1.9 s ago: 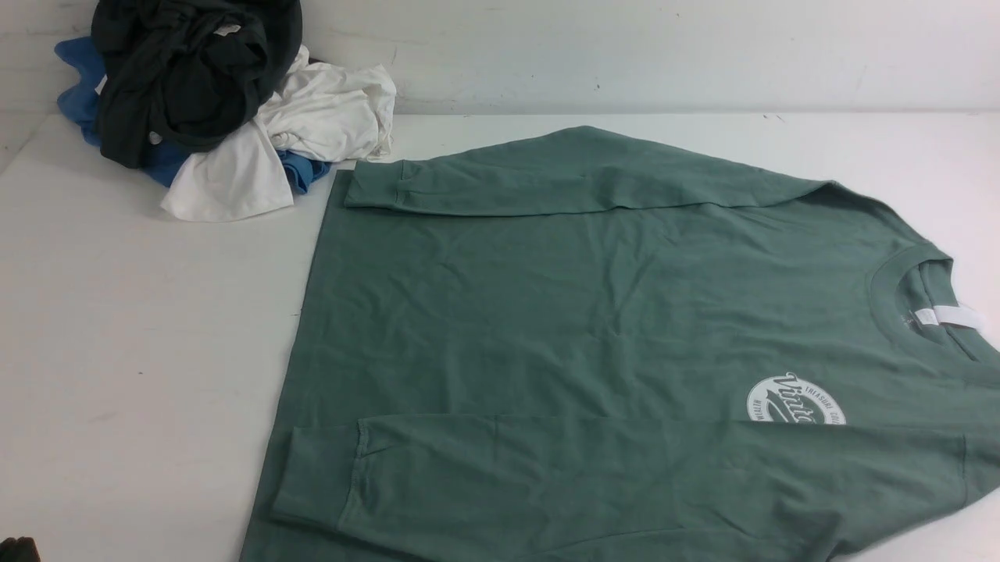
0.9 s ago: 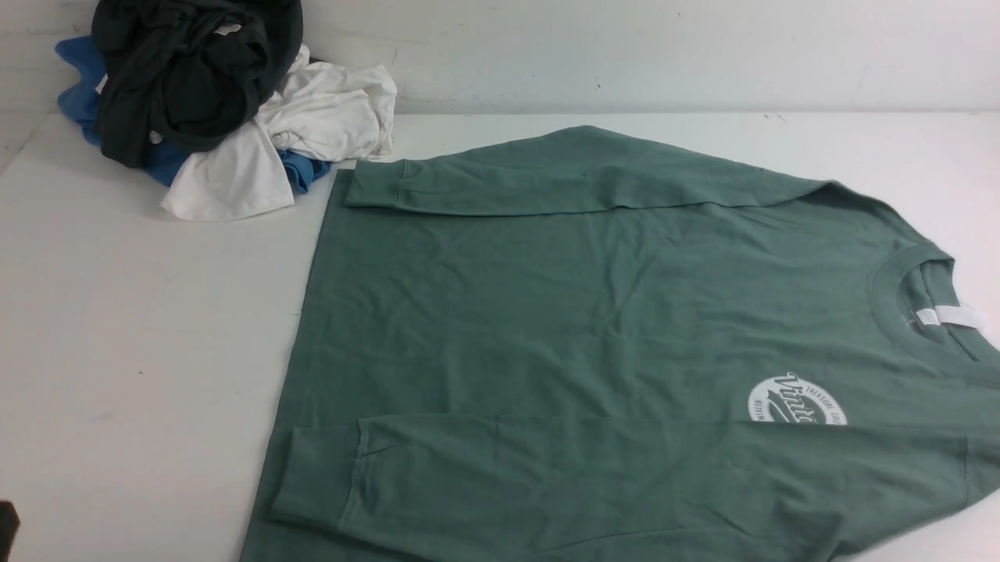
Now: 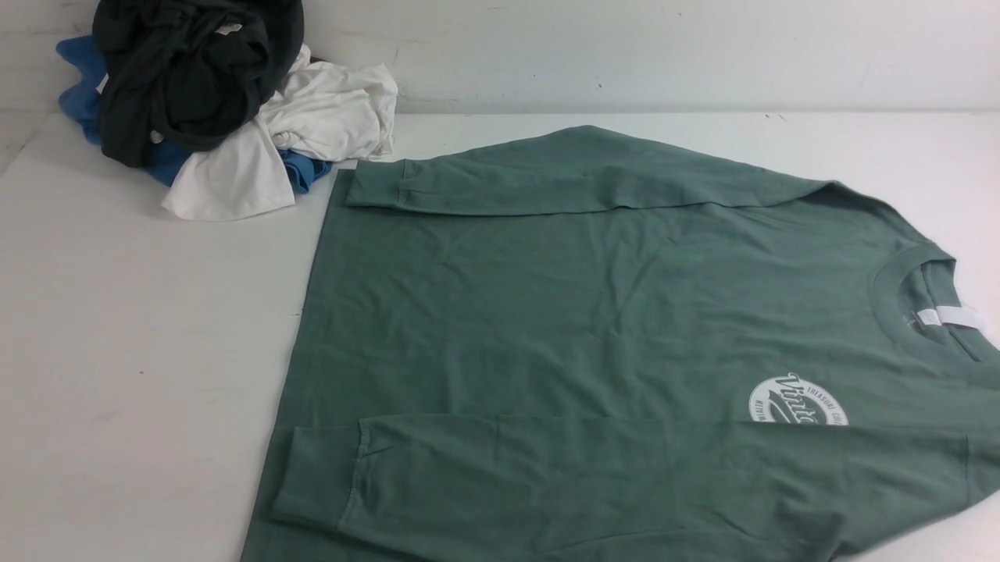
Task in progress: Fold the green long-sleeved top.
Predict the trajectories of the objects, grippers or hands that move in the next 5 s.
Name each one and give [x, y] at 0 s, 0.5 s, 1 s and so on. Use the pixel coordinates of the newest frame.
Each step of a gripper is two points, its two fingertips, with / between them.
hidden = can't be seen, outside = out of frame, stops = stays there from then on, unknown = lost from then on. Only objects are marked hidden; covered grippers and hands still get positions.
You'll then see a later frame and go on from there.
green long-sleeved top: [622, 365] [622, 365] [622, 365] [622, 365] [622, 365] [622, 365] [620, 365] [616, 362] [606, 357] stops
robot's left gripper: outside outside outside [109, 392]/[109, 392] [323, 444]/[325, 445] [283, 443]/[319, 461] [309, 451]/[313, 453] [328, 279]/[330, 281] [358, 244]/[360, 246] [326, 250]/[335, 257] [335, 173]/[357, 183]
robot's right gripper: outside outside outside outside [768, 409]/[768, 409] [754, 416]/[754, 416] [748, 414]/[748, 414] [750, 414]/[750, 414] [754, 414]/[754, 414] [753, 409]/[753, 409] [747, 395]/[747, 395]

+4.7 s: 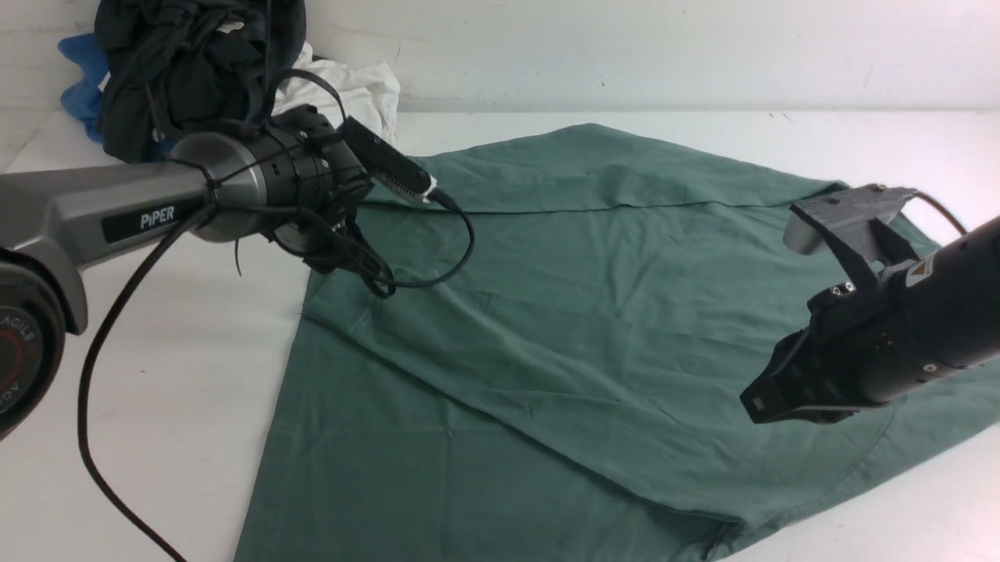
robot's left gripper: [302, 234]/[325, 251] [357, 206]/[379, 211] [348, 189]/[385, 192] [368, 186]/[371, 186] [355, 171]/[358, 171] [341, 322]/[344, 323] [288, 257]/[334, 275] [214, 560]/outside [255, 545]/outside [260, 529]/[260, 530] [199, 453]/[199, 454]
robot's right gripper: [753, 405]/[753, 405] [738, 420]/[738, 420] [725, 455]/[725, 455] [723, 460]/[723, 460] [733, 460]/[733, 460] [750, 420]/[750, 420] [754, 442]/[754, 442] [749, 446]/[749, 446] [741, 452]/[741, 452] [761, 454]/[761, 454] [849, 452]/[851, 449]

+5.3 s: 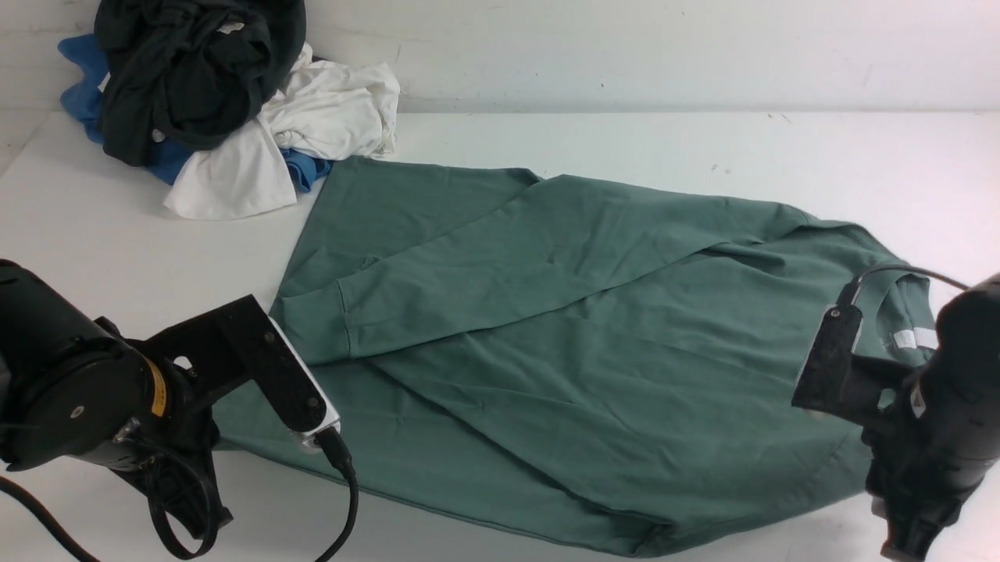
green long-sleeved top: [592, 348] [592, 348] [608, 334] [603, 328] [600, 323] [596, 319] [561, 292] [595, 278] [622, 258] [622, 250] [608, 257]
robot's left gripper: [193, 445]/[193, 446] [193, 444]/[193, 445] [228, 338]/[228, 338] [226, 270]/[227, 270] [223, 269]/[223, 269] [222, 270]/[222, 270] [208, 187]/[208, 187] [310, 138]/[311, 138] [331, 195]/[332, 195] [295, 125]/[331, 133] [430, 236]/[432, 237]
robot's right gripper: [886, 513]/[890, 497] [875, 506]/[890, 464] [930, 432]/[930, 432] [925, 466]/[931, 459] [902, 507]/[929, 462] [885, 450]/[888, 446] [956, 378]/[958, 377] [894, 264]/[896, 263] [866, 235]/[868, 234] [876, 150]/[897, 146] [771, 267]/[773, 267]

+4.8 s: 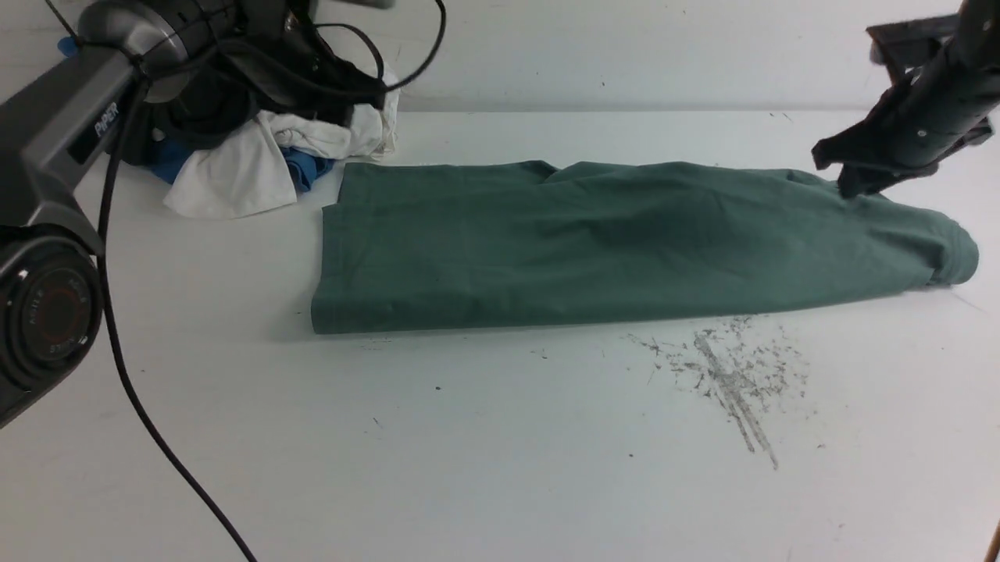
green long-sleeved top: [622, 247] [593, 268] [560, 292] [513, 320] [520, 321] [561, 329] [564, 329] [556, 327] stops
robot's left gripper: [329, 114]/[357, 120] [436, 291]/[436, 291] [389, 356]/[389, 356] [371, 300]/[371, 300] [338, 292]/[338, 292] [297, 244]/[306, 249] [239, 286]/[281, 303] [262, 312]/[265, 313] [261, 293]/[262, 293] [249, 267]/[274, 277] [260, 275]/[260, 275]
robot's right gripper: [842, 192]/[860, 189] [762, 294]/[763, 294] [758, 383]/[759, 383] [804, 221]/[804, 221] [813, 319]/[814, 319] [846, 284]/[847, 283] [738, 245]/[760, 238] [700, 239]/[723, 231] [698, 257]/[700, 257] [702, 252]/[703, 252] [704, 249]/[704, 249]

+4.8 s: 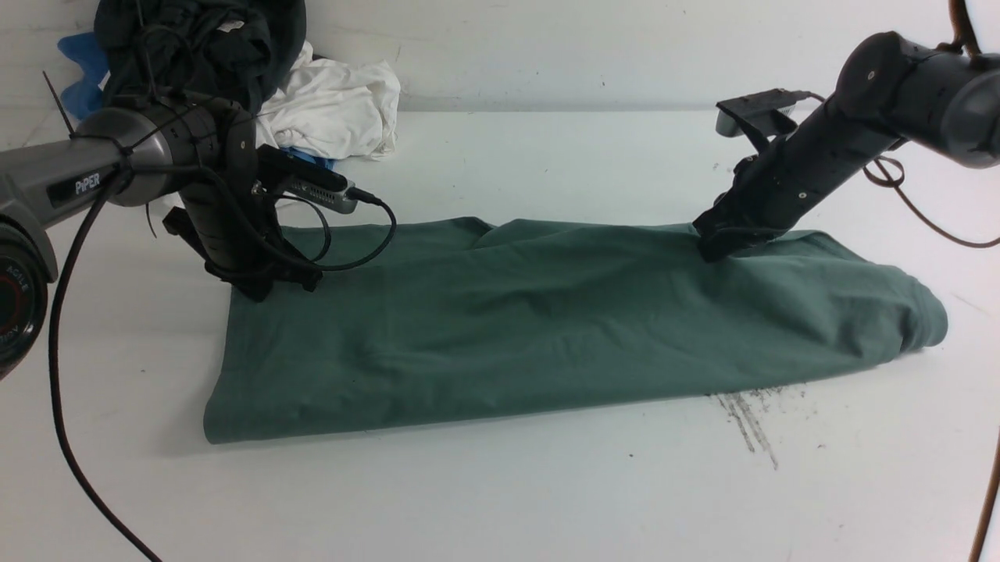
green long-sleeved top: [550, 322] [556, 317] [553, 315] [549, 303] [559, 286] [572, 274] [572, 271] [564, 267] [557, 253] [563, 254] [568, 254]
robot's left gripper: [263, 291]/[265, 292] [257, 240]/[257, 240] [244, 284]/[265, 291] [246, 244]/[246, 244] [281, 195]/[281, 195] [288, 178]/[314, 185] [283, 223]/[309, 230] [287, 203]/[287, 203] [312, 144]/[312, 144] [300, 154]/[335, 165] [311, 229]/[322, 232]
robot's right gripper: [702, 252]/[703, 252] [716, 227]/[717, 226] [716, 228]/[718, 228] [719, 228]/[719, 228] [719, 181]/[720, 181] [719, 195]/[721, 194] [716, 206]/[720, 205] [717, 214]/[718, 214] [713, 185]/[714, 184] [705, 188]/[715, 184] [737, 214]/[751, 209]

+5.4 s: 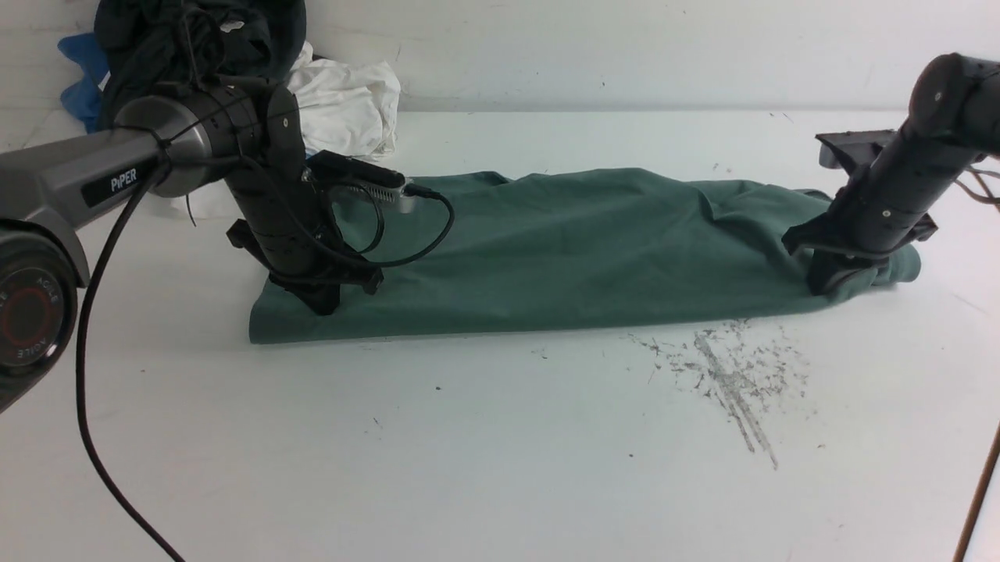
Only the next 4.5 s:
green long-sleeved top: [572, 254] [572, 254] [569, 254] [582, 261] [712, 266] [676, 274] [593, 273] [559, 272] stops
robot's left gripper: [331, 311]/[331, 311] [289, 103]/[289, 103] outside outside outside [40, 388]/[40, 388] [61, 387]/[61, 387] [67, 386]/[67, 386] [92, 397]/[92, 397] [171, 392]/[171, 392]
robot's right gripper: [808, 287]/[808, 287] [872, 200]/[877, 200] [836, 269]/[884, 277] [864, 276]/[867, 276] outside [622, 233]/[625, 232] [506, 230]/[509, 228] [432, 238]/[451, 233] [551, 235]/[569, 223] [689, 301]/[689, 301]

